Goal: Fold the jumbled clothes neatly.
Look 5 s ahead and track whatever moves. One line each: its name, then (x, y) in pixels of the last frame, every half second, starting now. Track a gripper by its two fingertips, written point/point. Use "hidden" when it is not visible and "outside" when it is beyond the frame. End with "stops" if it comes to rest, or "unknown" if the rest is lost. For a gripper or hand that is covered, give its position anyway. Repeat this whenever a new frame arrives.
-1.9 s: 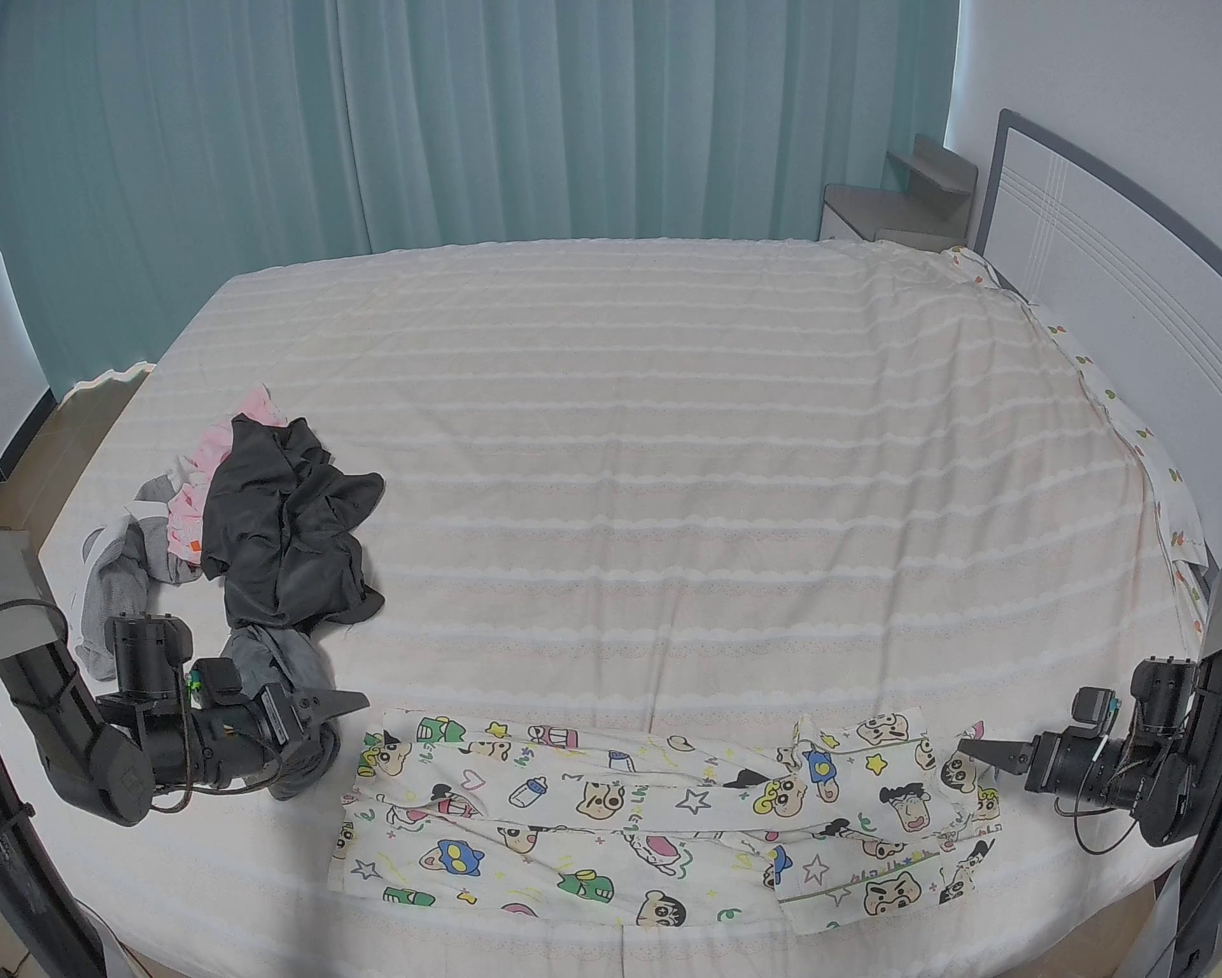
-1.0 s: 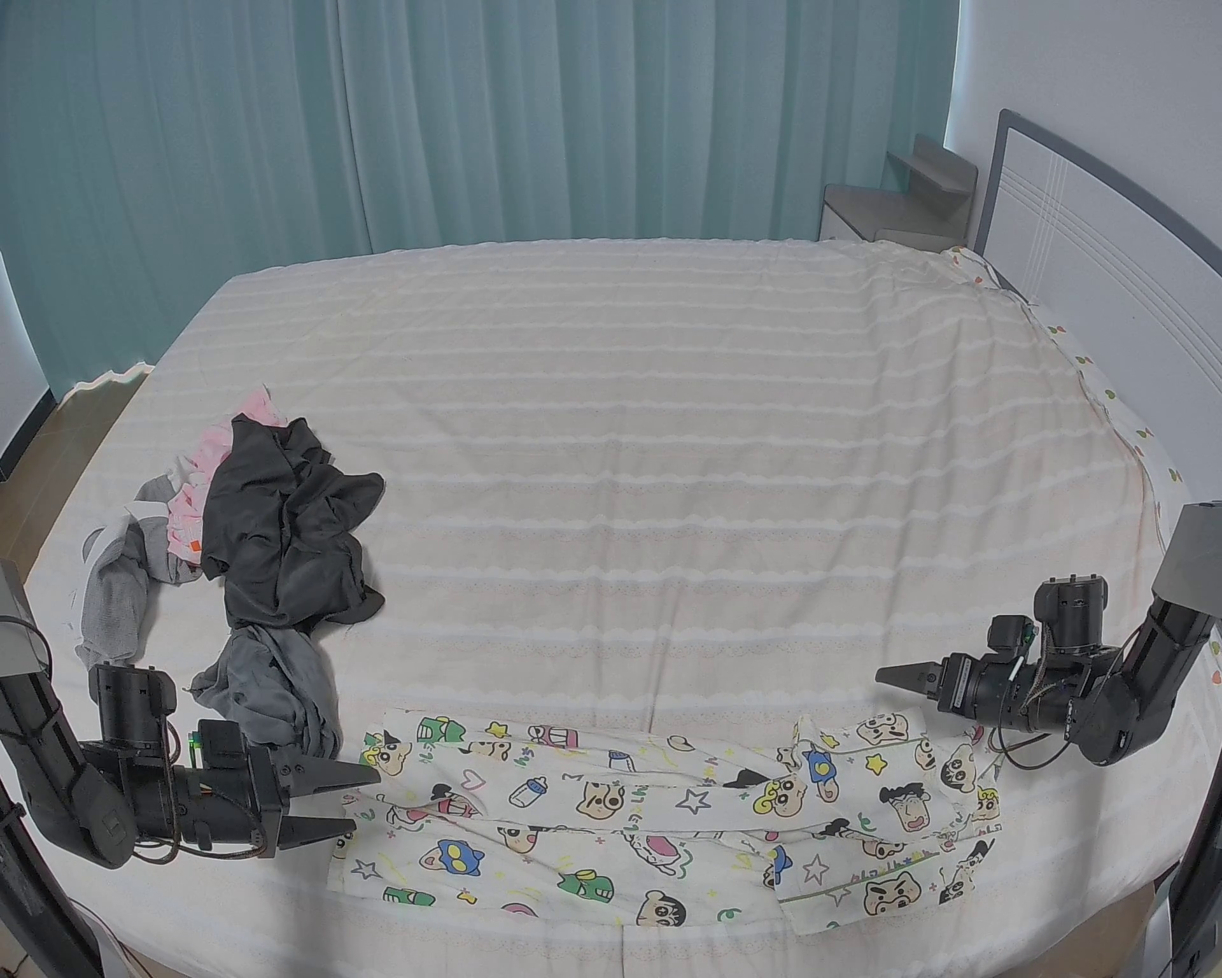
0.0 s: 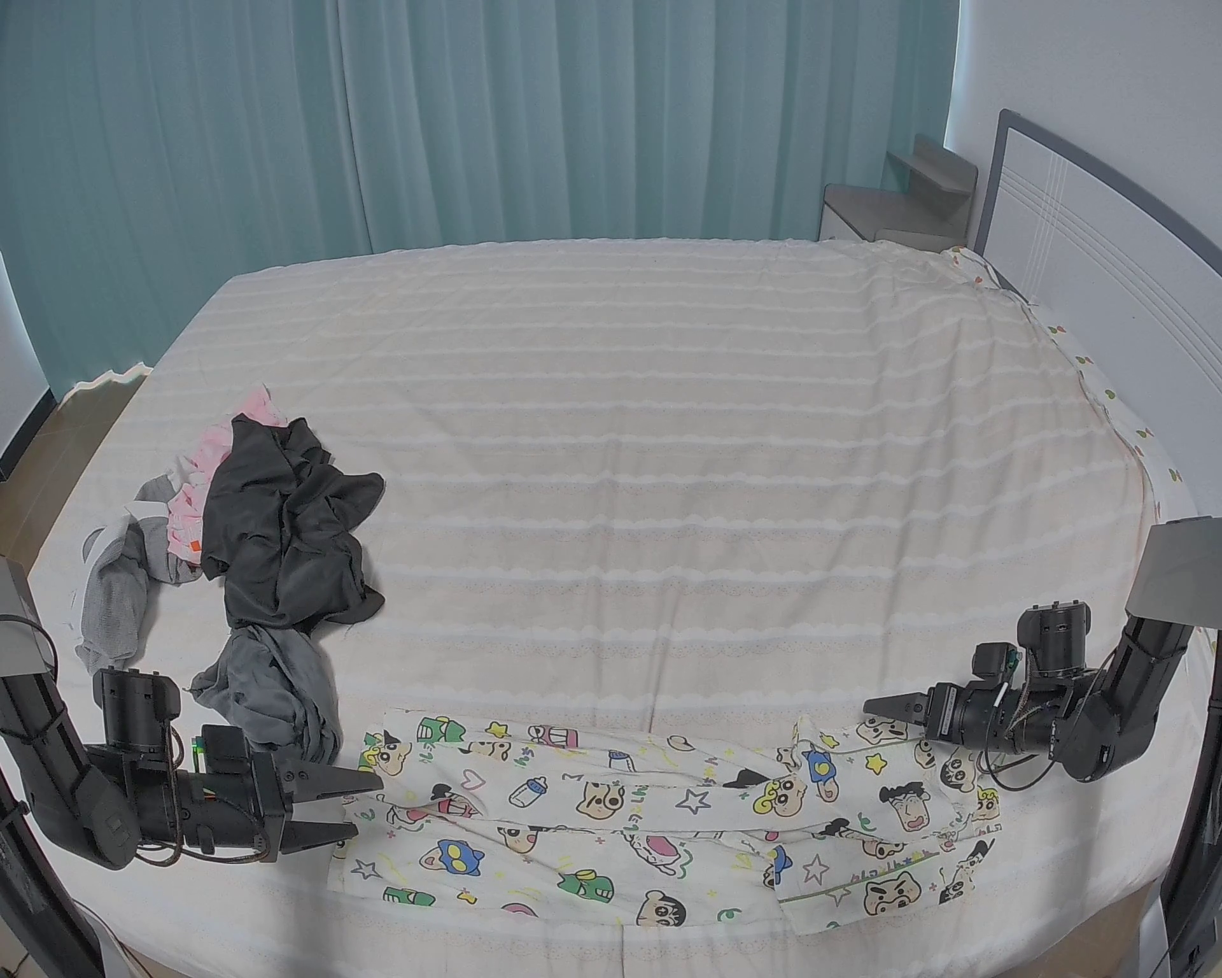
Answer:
robot's right gripper: (866, 698)/(916, 711) (874, 717)/(890, 720) (886, 700)/(888, 700) (893, 708)/(895, 707) (878, 732)/(880, 731) (899, 727)/(901, 727) (893, 715)/(938, 720) (856, 722)/(904, 719) (826, 803)/(877, 803) (830, 780)/(880, 777) (770, 777)/(824, 772)

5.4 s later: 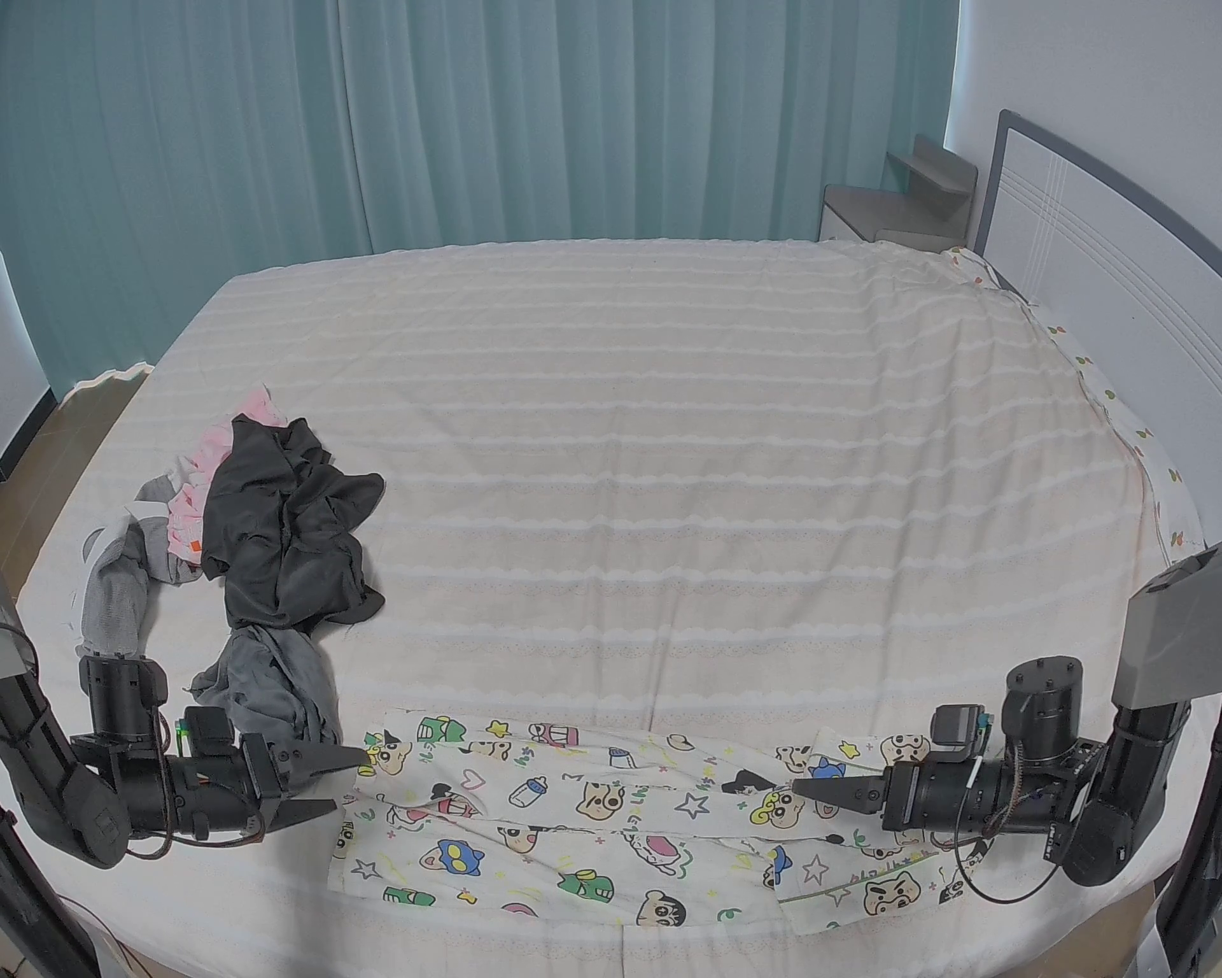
robot's left gripper: (331, 802)/(360, 756) (333, 765)/(401, 745) (353, 762)/(425, 752) (389, 764)/(399, 763) (371, 765)/(374, 765) (365, 767)/(368, 767) (335, 778)/(399, 785) (321, 786)/(389, 790) (362, 722)/(438, 711) (419, 766)/(497, 753) (375, 800)/(451, 801)
robot's right gripper: (796, 776)/(846, 775) (859, 739)/(899, 753) (865, 733)/(904, 749) (863, 736)/(902, 751) (860, 741)/(900, 756) (850, 761)/(892, 775) (846, 771)/(889, 786) stops

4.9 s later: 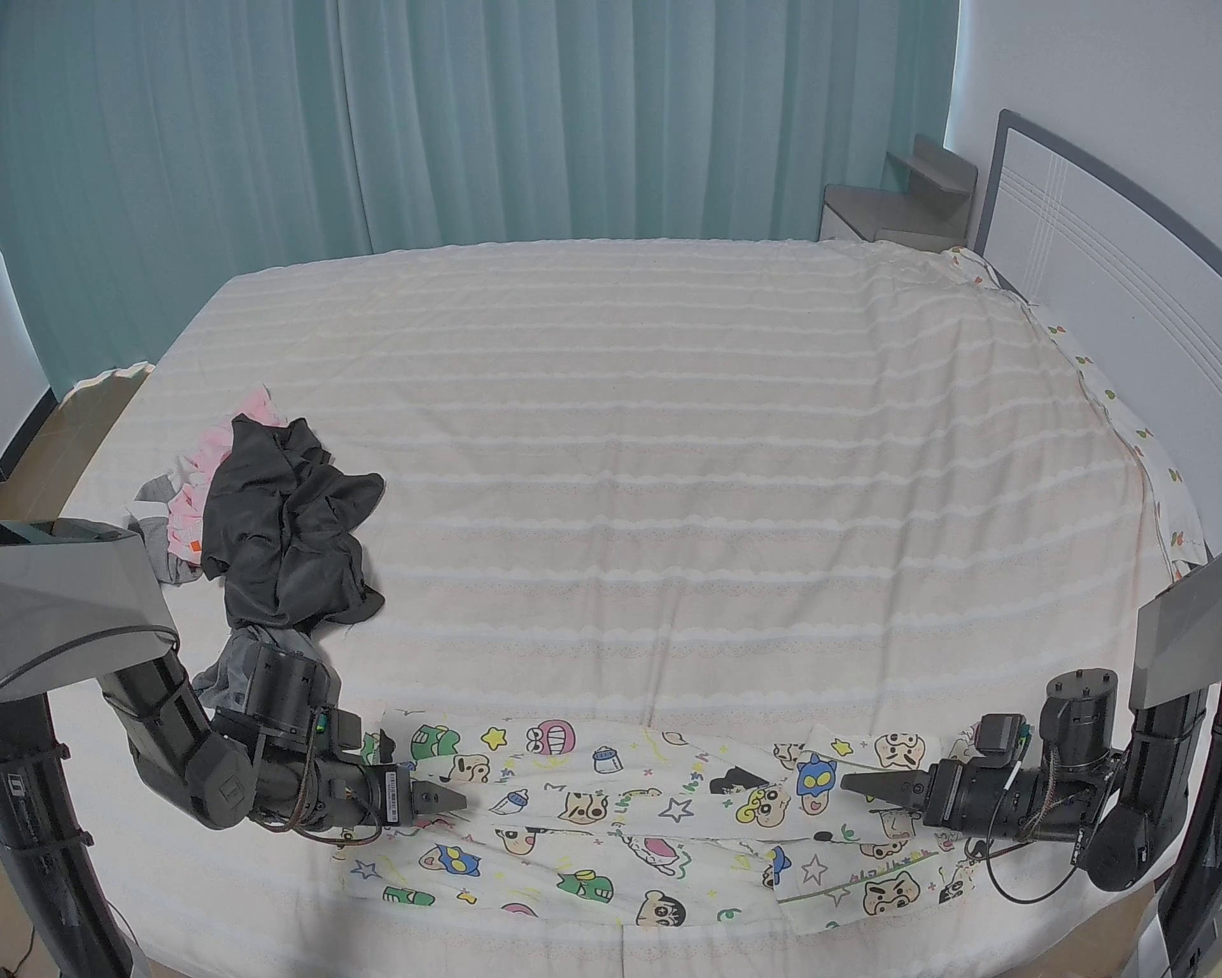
white cartoon-print shirt: (663, 823) (661, 823) (661, 823) (661, 823) (661, 823) (659, 825) (607, 819) (554, 814) (502, 808) (540, 809) (579, 811)
robot's left gripper: (383, 800)/(461, 798) (333, 779)/(406, 777) (319, 757)/(390, 763) (358, 783)/(429, 797) (375, 796)/(430, 807) (391, 810)/(396, 811) (351, 798)/(356, 798) (269, 769)/(272, 768) (192, 746)/(194, 744) (230, 726)/(233, 723) (385, 719)/(391, 718)
robot's right gripper: (846, 772)/(889, 787) (845, 774)/(889, 789) (849, 768)/(892, 783) (880, 724)/(917, 743) (884, 716)/(920, 736) (886, 715)/(922, 736) stops

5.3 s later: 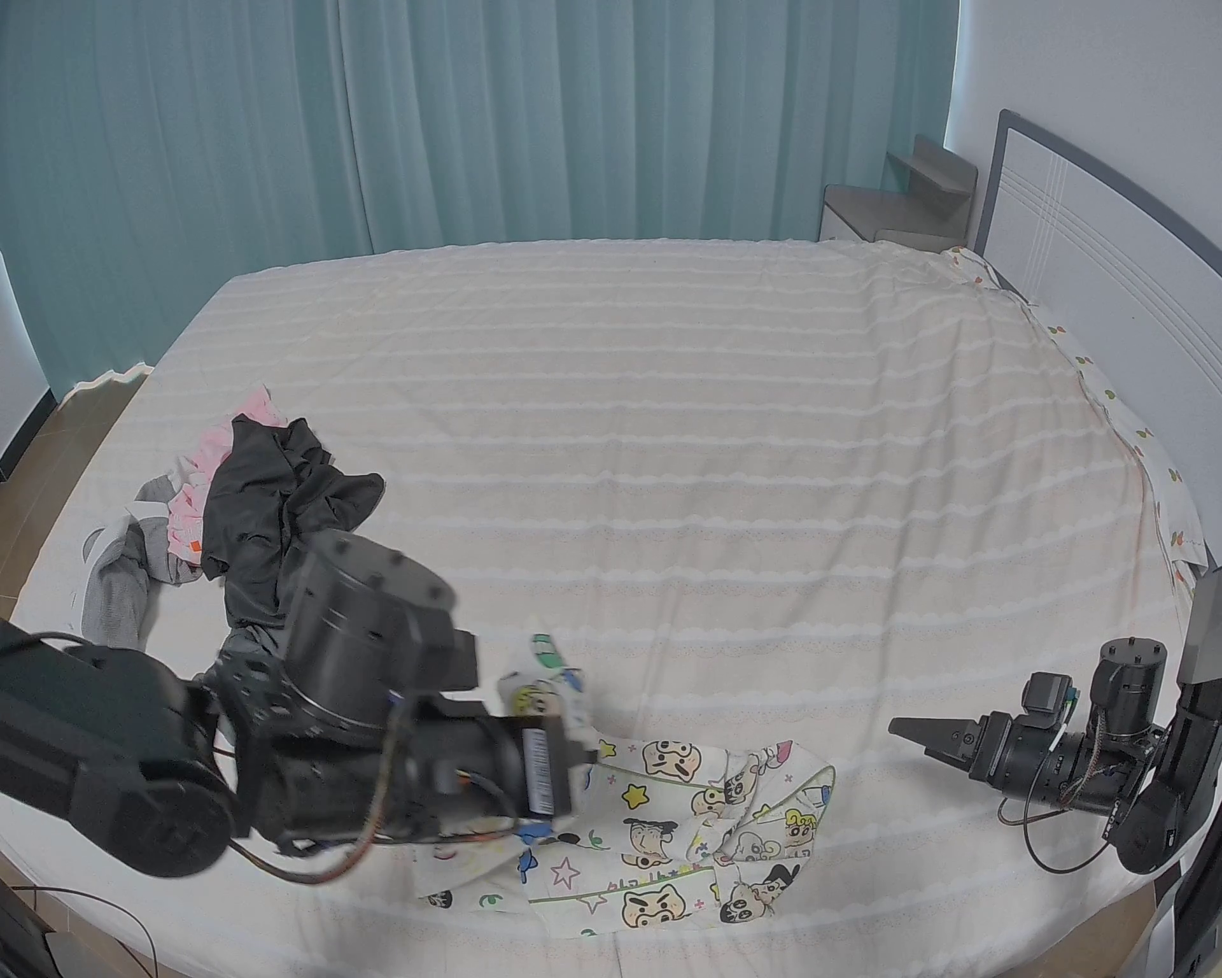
white cartoon-print shirt: (601, 812) (621, 817) (640, 822) (652, 824) (655, 780) (657, 743) (657, 737) (657, 733) (658, 713) (659, 696) (659, 695)
robot's left gripper: (565, 746)/(573, 746) (750, 781)/(760, 781) (691, 759)/(829, 753) (554, 767)/(681, 752) (404, 806)/(490, 770) (381, 801)/(460, 760) (375, 786)/(451, 738) stops
robot's right gripper: (895, 716)/(929, 739) (894, 718)/(928, 741) (894, 718)/(928, 741) (889, 721)/(925, 743) (838, 754)/(886, 766) (773, 761)/(826, 771) (691, 802)/(753, 813) (676, 829)/(742, 836) (662, 821)/(732, 830) (638, 774)/(709, 790) (646, 752)/(721, 770)

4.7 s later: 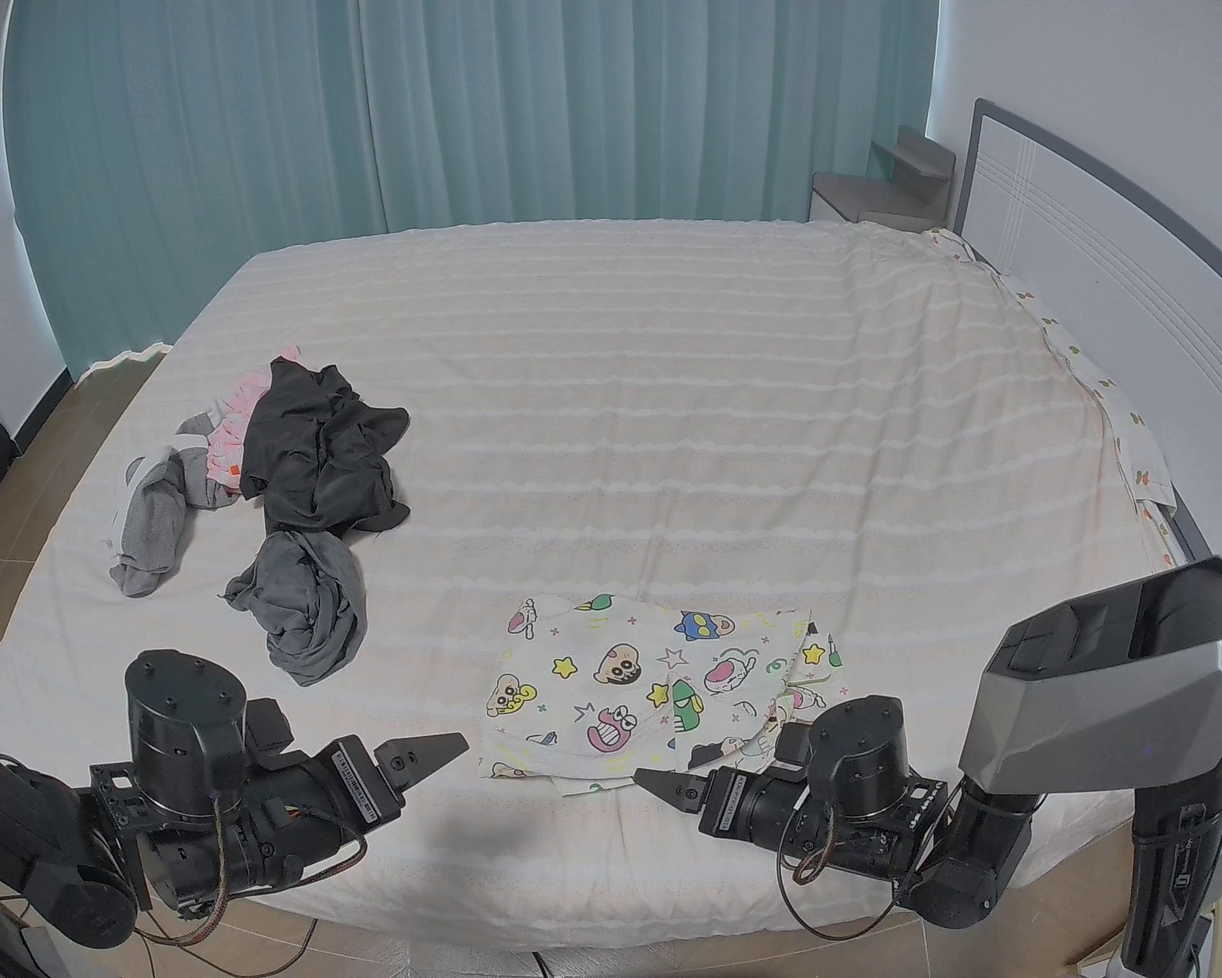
robot's right gripper: (639, 765)/(711, 782) (640, 744)/(714, 763) (687, 746)/(690, 747) (713, 753)/(716, 754) (770, 750)/(772, 751) (809, 758)/(811, 758) (816, 779)/(819, 780) (832, 719)/(887, 739) (799, 589)/(856, 624) (761, 588)/(821, 621) (751, 603)/(800, 629)

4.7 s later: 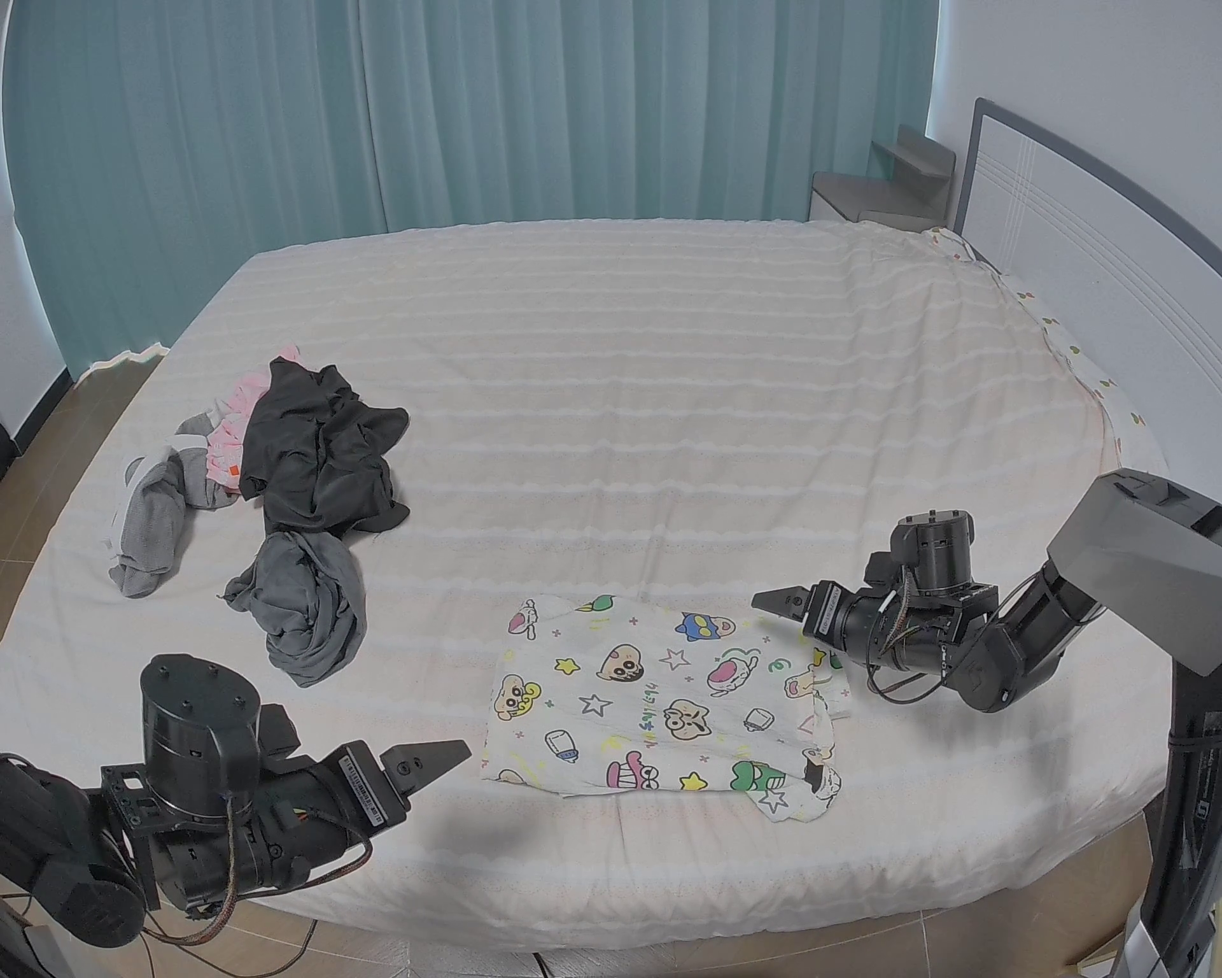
robot's left gripper: (382, 797)/(458, 748) (384, 799)/(460, 750) (384, 799)/(460, 750) (384, 799)/(460, 750) (384, 800)/(461, 751) (384, 800)/(461, 751) (384, 800)/(461, 751) (384, 800)/(461, 751) (384, 800)/(461, 751) (385, 801)/(462, 752) (402, 726)/(487, 687)
robot's right gripper: (755, 592)/(814, 625) (772, 617)/(780, 621) (805, 586)/(807, 587) (805, 563)/(808, 565) (785, 559)/(818, 577) (799, 587)/(859, 620) (766, 632)/(831, 658) (748, 660)/(801, 679) (793, 671)/(796, 672) (810, 681)/(813, 683) (804, 669)/(864, 693)

